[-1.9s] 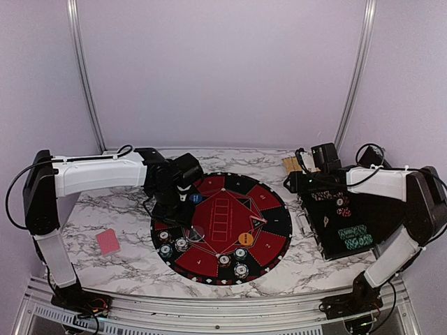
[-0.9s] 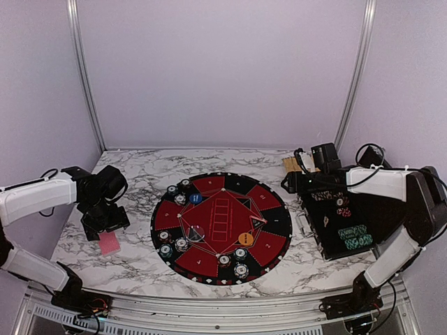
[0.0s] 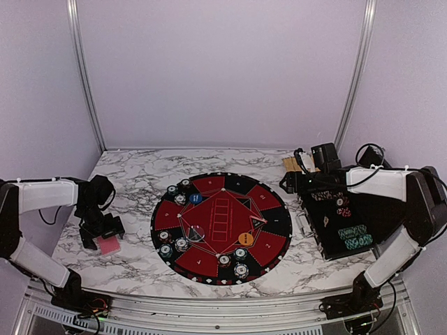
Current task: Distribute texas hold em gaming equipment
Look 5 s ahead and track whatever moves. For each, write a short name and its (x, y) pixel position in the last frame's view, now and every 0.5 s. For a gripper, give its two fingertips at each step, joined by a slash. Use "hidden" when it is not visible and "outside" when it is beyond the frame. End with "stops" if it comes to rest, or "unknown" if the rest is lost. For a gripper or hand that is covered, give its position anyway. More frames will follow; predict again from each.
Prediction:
red-backed card deck: (108, 241) (108, 241) (111, 241) (114, 241) (116, 240) (117, 241) (122, 236) (135, 227) (158, 224) (177, 227) (181, 231)
left gripper: (91, 248)/(123, 237) (96, 248)/(120, 240) (99, 247)/(123, 239) (102, 246)/(126, 239) (105, 245)/(129, 239) (106, 245)/(130, 239) (110, 239)/(134, 235) (122, 228)/(147, 229) (145, 222)/(167, 229) (164, 223)/(184, 235) (168, 228)/(188, 240)
right gripper: (279, 184)/(284, 188) (279, 184)/(284, 188) (279, 184)/(284, 188) (279, 184)/(284, 188) (279, 184)/(284, 188) (279, 184)/(284, 188) (278, 184)/(282, 188) (266, 185)/(270, 190) (238, 194)/(245, 200) (213, 206)/(222, 213) (201, 213)/(209, 220)

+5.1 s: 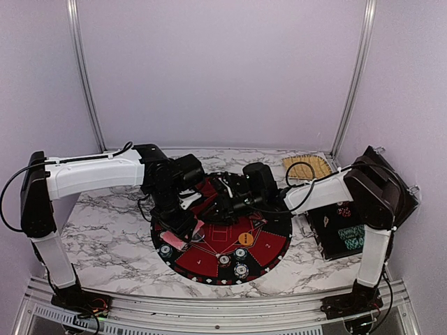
red-backed card deck: (182, 232) (182, 232) (182, 232) (182, 232) (181, 233) (181, 234) (180, 236) (178, 238) (174, 237) (170, 235) (169, 235)
red-backed playing card: (186, 230) (186, 230) (186, 230) (186, 230) (186, 229) (188, 228) (192, 223) (199, 216) (209, 199) (217, 177) (211, 179)
left gripper: (170, 229)/(189, 241) (170, 229)/(189, 241) (170, 229)/(189, 241) (170, 229)/(189, 241) (170, 229)/(188, 242) (169, 231)/(188, 244) (168, 233)/(187, 246) (166, 235)/(185, 249) (162, 234)/(181, 247) (158, 231)/(177, 243) (157, 231)/(176, 243)
right gripper: (198, 215)/(206, 221) (197, 215)/(205, 222) (195, 218)/(201, 223) (195, 220)/(198, 223) (195, 220)/(197, 222) (196, 218)/(198, 220) (201, 214)/(203, 216) (209, 208)/(210, 210) (218, 191)/(220, 194) (226, 171)/(228, 173) (219, 173)/(220, 175)

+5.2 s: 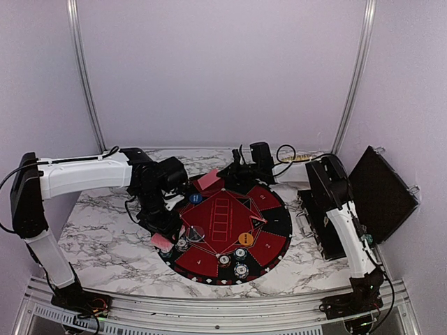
red-backed card deck: (168, 235) (168, 235) (168, 235) (176, 233) (183, 232) (187, 230) (189, 228) stops
left gripper: (156, 231)/(175, 243) (156, 231)/(175, 243) (156, 231)/(175, 243) (164, 229)/(183, 241) (171, 227)/(190, 240) (175, 226)/(194, 239) stops
right gripper: (217, 174)/(218, 176) (214, 173)/(218, 177) (215, 168)/(222, 175) (219, 181)/(227, 189) (212, 196)/(219, 204) (203, 208)/(210, 215) (199, 212)/(206, 220) (197, 215)/(203, 222) (195, 214)/(201, 221) (196, 215)/(201, 222) (196, 218)/(200, 223)

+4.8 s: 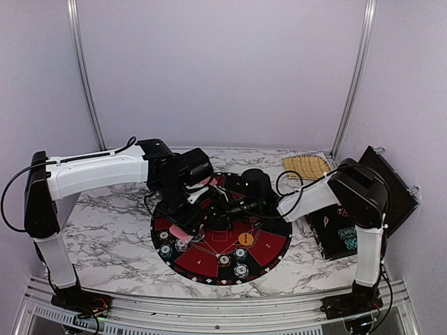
right gripper: (196, 217)/(200, 223) (196, 218)/(199, 222) (197, 219)/(199, 221) (198, 218)/(200, 220) (199, 217)/(201, 219) (200, 215)/(202, 217) (200, 212)/(203, 214) (203, 210)/(205, 213) (204, 211)/(206, 213) stops

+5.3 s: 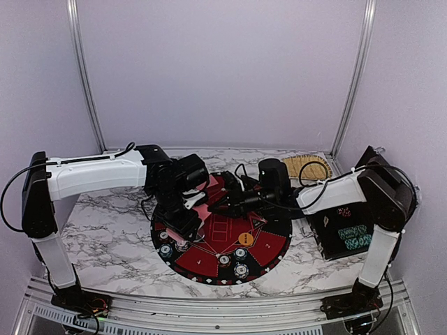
red-backed playing card: (196, 217) (203, 210) (216, 208) (241, 210) (262, 218) (274, 227) (274, 233) (272, 238) (272, 243) (271, 247) (271, 247)
right gripper: (207, 208)/(210, 210) (216, 202)/(217, 205) (229, 201)/(231, 203) (255, 204)/(256, 206) (275, 213)/(276, 215) (286, 222)/(287, 224) (285, 228)/(287, 230) (286, 229)/(288, 234) (288, 228)/(291, 236) (285, 226)/(290, 236) (249, 211)/(257, 220)

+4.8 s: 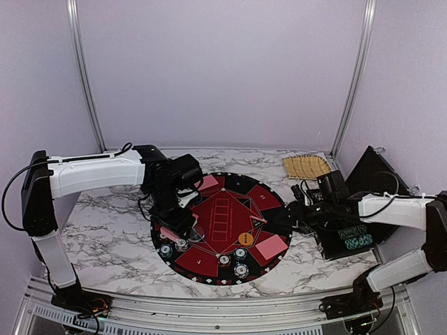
red-backed playing card: hidden hidden (186, 221) (187, 221) (187, 221) (186, 220) (186, 219) (188, 216) (190, 213) (193, 211) (199, 208)
right gripper: (271, 217)/(278, 226) (225, 205)/(233, 213) (210, 203)/(217, 213) (201, 203)/(207, 214) (195, 206)/(202, 216) (193, 209)/(198, 214) (193, 209)/(196, 211) (194, 206)/(196, 208) (198, 204)/(200, 207) (202, 202)/(204, 205) (209, 199)/(211, 201)

